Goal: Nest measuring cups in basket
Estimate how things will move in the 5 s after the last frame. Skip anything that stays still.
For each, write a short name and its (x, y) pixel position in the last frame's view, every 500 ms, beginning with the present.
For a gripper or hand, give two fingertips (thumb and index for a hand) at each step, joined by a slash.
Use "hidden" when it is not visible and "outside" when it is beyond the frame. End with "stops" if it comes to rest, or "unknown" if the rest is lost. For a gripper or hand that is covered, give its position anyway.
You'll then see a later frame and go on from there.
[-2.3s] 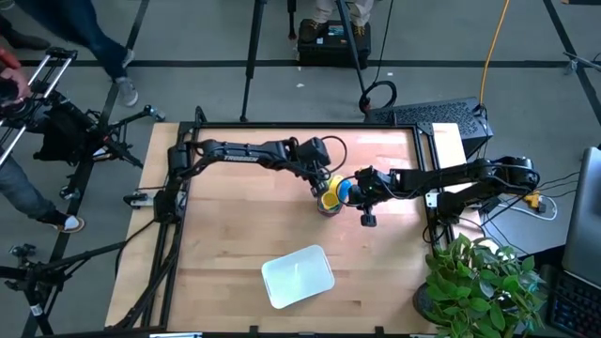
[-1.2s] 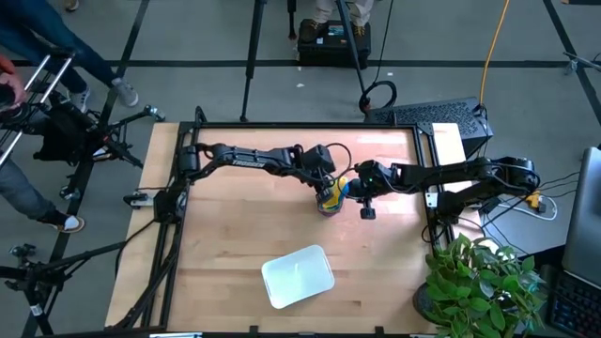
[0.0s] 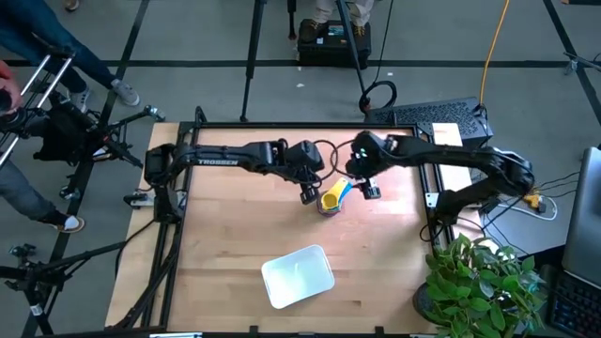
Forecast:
yellow measuring cup: (333, 195) (333, 196) (332, 195) (325, 200) (324, 198) (324, 198) (323, 198) (320, 201) (317, 207) stops
blue measuring cup: (336, 198) (335, 199) (334, 198) (327, 202) (325, 201) (324, 201) (323, 201) (320, 204) (317, 208) stops
multicolored nested measuring cups: (330, 204) (330, 204) (329, 204) (322, 206) (320, 207) (320, 208) (319, 208) (317, 210) stops
human hand: (2, 88)/(9, 112) (2, 91)/(8, 114) (2, 93)/(7, 116) (2, 97)/(5, 119) (1, 100)/(4, 121) (1, 104)/(3, 124) (1, 108)/(2, 126) (1, 111)/(2, 128) (1, 115)/(1, 130) (0, 119)/(0, 132) outside
robot's left gripper: (319, 179)/(319, 179) (315, 189)/(315, 190) (304, 191)/(304, 191) (299, 200)/(299, 201) (299, 200)/(299, 201) (298, 202)/(298, 203) stops
robot's right gripper: (351, 186)/(347, 171) (347, 193)/(341, 177) (345, 193)/(337, 178) (341, 195)/(333, 180) (334, 195)/(325, 180) (334, 200)/(324, 186) (333, 201)/(324, 187) (331, 201)/(322, 187) (330, 202)/(320, 188) (328, 206)/(319, 194) (327, 199)/(322, 193)

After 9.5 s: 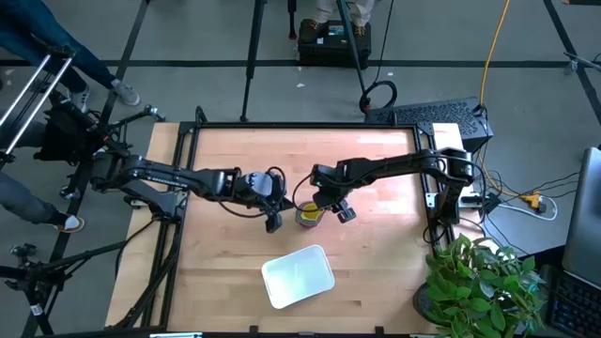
yellow measuring cup: (313, 209) (314, 207) (312, 203) (307, 228) (302, 253) (300, 264) stops
blue measuring cup: (313, 211) (313, 208) (311, 205) (306, 230) (301, 255) (299, 266) stops
multicolored nested measuring cups: (310, 214) (310, 210) (308, 207) (303, 232) (298, 257) (295, 269) (295, 272) stops
robot's left gripper: (294, 205)/(294, 206) (278, 193)/(278, 194) (265, 189)/(265, 190) (253, 188)/(254, 189) (254, 187)/(254, 188) (254, 190)/(255, 191) (254, 190)/(255, 191) (254, 190)/(255, 191) (257, 193)/(258, 194) (245, 181)/(245, 181) (246, 188)/(246, 189)
robot's right gripper: (327, 209)/(324, 202) (328, 206)/(324, 199) (327, 203)/(323, 196) (325, 224)/(321, 216) (317, 256)/(313, 247) (312, 265)/(309, 257) (309, 267)/(306, 260) (314, 273)/(306, 256) (306, 244)/(300, 228) (374, 161)/(374, 161) (379, 173)/(379, 173)

